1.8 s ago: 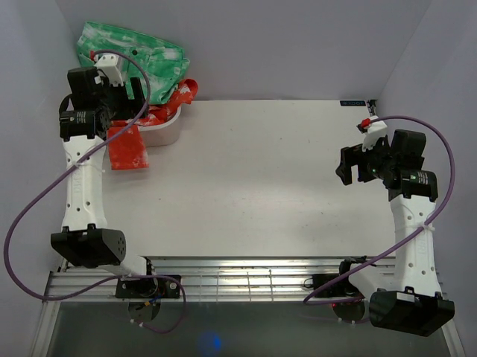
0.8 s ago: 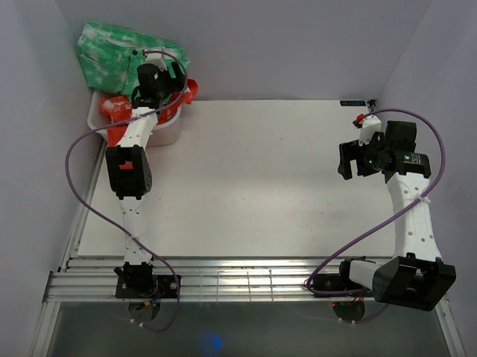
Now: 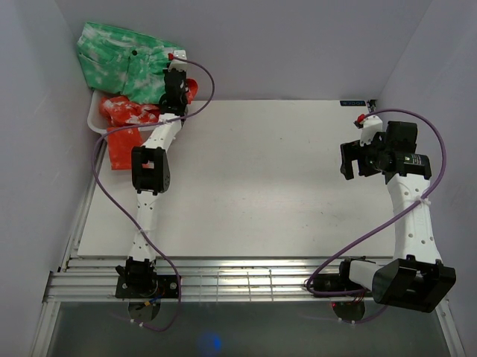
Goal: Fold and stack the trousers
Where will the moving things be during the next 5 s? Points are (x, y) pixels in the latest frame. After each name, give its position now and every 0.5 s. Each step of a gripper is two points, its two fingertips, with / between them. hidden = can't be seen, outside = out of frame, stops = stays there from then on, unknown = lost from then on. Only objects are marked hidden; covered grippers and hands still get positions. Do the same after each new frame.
green tie-dye trousers: (131, 64) (127, 46) (149, 53) (207, 114) (257, 163) (266, 170) (268, 166) (284, 167) stops
robot's left gripper: (171, 70)/(172, 70) (140, 35)/(140, 35) outside (235, 84)/(235, 84) (251, 132)/(251, 132) (245, 155)/(260, 165) (248, 122)/(264, 130) (254, 174)/(254, 174) (235, 163)/(245, 169) (223, 137)/(236, 138) (234, 137)/(240, 137)
robot's right gripper: (342, 169)/(366, 162) (342, 168)/(366, 160) (340, 165)/(365, 157) (342, 166)/(367, 157) (334, 177)/(355, 167) (328, 198)/(347, 188) (319, 197)/(337, 187) (328, 183)/(347, 176) (325, 130)/(345, 126) (311, 150)/(327, 151) (311, 150)/(316, 151)

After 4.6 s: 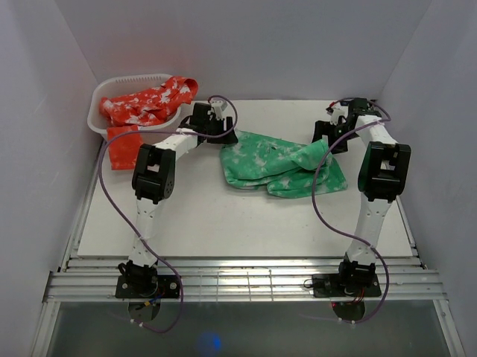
green tie-dye trousers: (283, 165) (282, 165) (282, 148) (292, 143) (337, 121) (324, 135) (277, 188) (272, 194) (264, 196) (242, 203) (238, 205)
robot's left gripper: (224, 141)/(237, 141) (237, 138)/(238, 138) (223, 118)/(223, 118) (207, 118)/(207, 118) (264, 110)/(264, 110) (261, 144)/(261, 144) (186, 152)/(209, 164) (201, 159)/(218, 170) (200, 184)/(207, 191) (164, 210)/(173, 217) (166, 205)/(176, 212)
robot's right gripper: (309, 152)/(326, 154) (315, 142)/(316, 142) (326, 109)/(326, 109) (341, 102)/(342, 102) (414, 50)/(415, 50) (350, 42)/(351, 42) (210, 140)/(217, 126) (321, 115)/(342, 97) (372, 193)/(393, 181) (372, 196)/(390, 183) (356, 197)/(368, 180)

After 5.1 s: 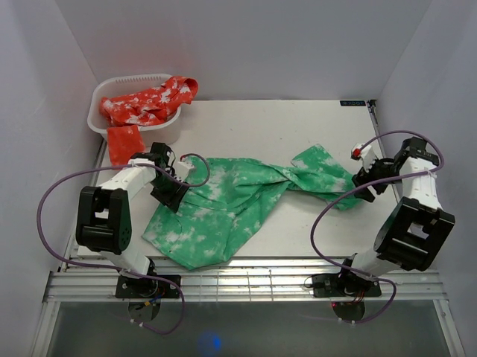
green tie-dye trousers: (238, 205) (238, 205) (238, 205) (241, 203) (268, 201) (274, 202) (274, 203) (244, 207) (237, 205) (231, 199) (231, 199)
robot's left gripper: (166, 204)/(177, 211) (168, 203)/(176, 208) (169, 202)/(177, 207) (170, 202)/(177, 207) (172, 212)/(172, 212) (189, 169)/(200, 174) (224, 171)/(228, 173) (166, 185)/(166, 185) (157, 185)/(157, 185) (131, 170)/(150, 176) (141, 177)/(162, 185)
robot's right gripper: (355, 195)/(366, 180) (387, 165)/(388, 164) (357, 194)/(367, 173) (355, 176)/(355, 176) (393, 148)/(393, 147) (368, 170)/(368, 170) (374, 168)/(374, 168) (359, 170)/(359, 170) (337, 150)/(346, 134) (364, 169)/(378, 150) (353, 185)/(359, 165)

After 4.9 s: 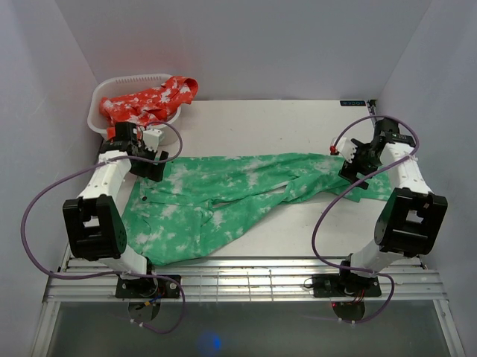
robot's left gripper: (140, 171)/(161, 179) (147, 202)/(156, 204) (144, 197)/(148, 198) (141, 196)/(148, 198) (143, 196)/(148, 197) (144, 194)/(144, 194) (141, 189)/(142, 189) (129, 176)/(148, 181) (136, 216)/(153, 221) (129, 222)/(145, 225) (117, 221)/(134, 226)
robot's right gripper: (353, 185)/(361, 164) (364, 164)/(364, 164) (389, 184)/(394, 165) (357, 186)/(360, 167) (354, 187)/(354, 186) (394, 168)/(394, 168) (387, 244)/(387, 243) (407, 216)/(413, 192) (386, 224)/(394, 209) (374, 232)/(383, 219) (373, 218)/(382, 204)

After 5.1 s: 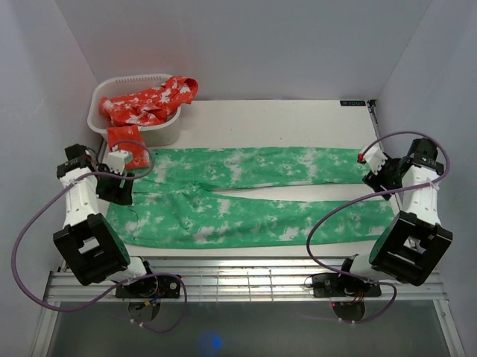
red tie-dye trousers: (143, 114) (143, 114) (143, 113) (145, 110) (147, 106) stops
robot's left gripper: (115, 197)/(132, 203) (107, 154)/(128, 151) (108, 168)/(123, 162) (116, 142)/(116, 142) (113, 82)/(122, 80) (75, 115)/(97, 113) (133, 175)/(139, 174) (131, 188)/(136, 187) (154, 169)/(163, 173) (171, 198)/(177, 198) (167, 165)/(176, 168)
robot's right gripper: (375, 193)/(385, 179) (347, 177)/(356, 167) (348, 182)/(357, 171) (349, 183)/(358, 173) (349, 186)/(357, 177) (336, 192)/(343, 183) (330, 195)/(332, 192) (339, 207)/(346, 197) (352, 242)/(356, 235) (365, 248)/(370, 242) (362, 171)/(368, 165)

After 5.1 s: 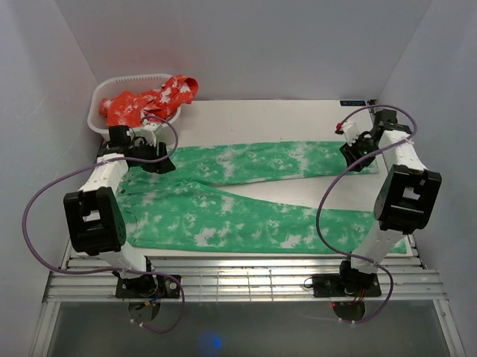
green tie-dye trousers: (241, 200) (241, 202) (242, 207) (243, 209) (244, 214) (244, 219) (244, 219) (244, 219) (244, 215) (241, 198) (238, 192)
robot's left gripper: (165, 165)/(175, 168) (149, 174)/(160, 174) (138, 189)/(145, 189) (127, 165)/(134, 166) (134, 190)/(137, 191) (113, 155)/(123, 164) (132, 161)/(139, 172) (139, 171)/(141, 176) (140, 172)/(140, 172) (130, 143)/(130, 143) (121, 139)/(121, 139)
robot's right gripper: (350, 170)/(356, 164) (343, 182)/(346, 179) (354, 214)/(354, 214) (356, 171)/(357, 170) (347, 198)/(348, 197) (359, 186)/(367, 168) (362, 182)/(366, 164) (362, 186)/(363, 171) (364, 176)/(364, 176) (357, 137)/(357, 137) (355, 125)/(355, 125)

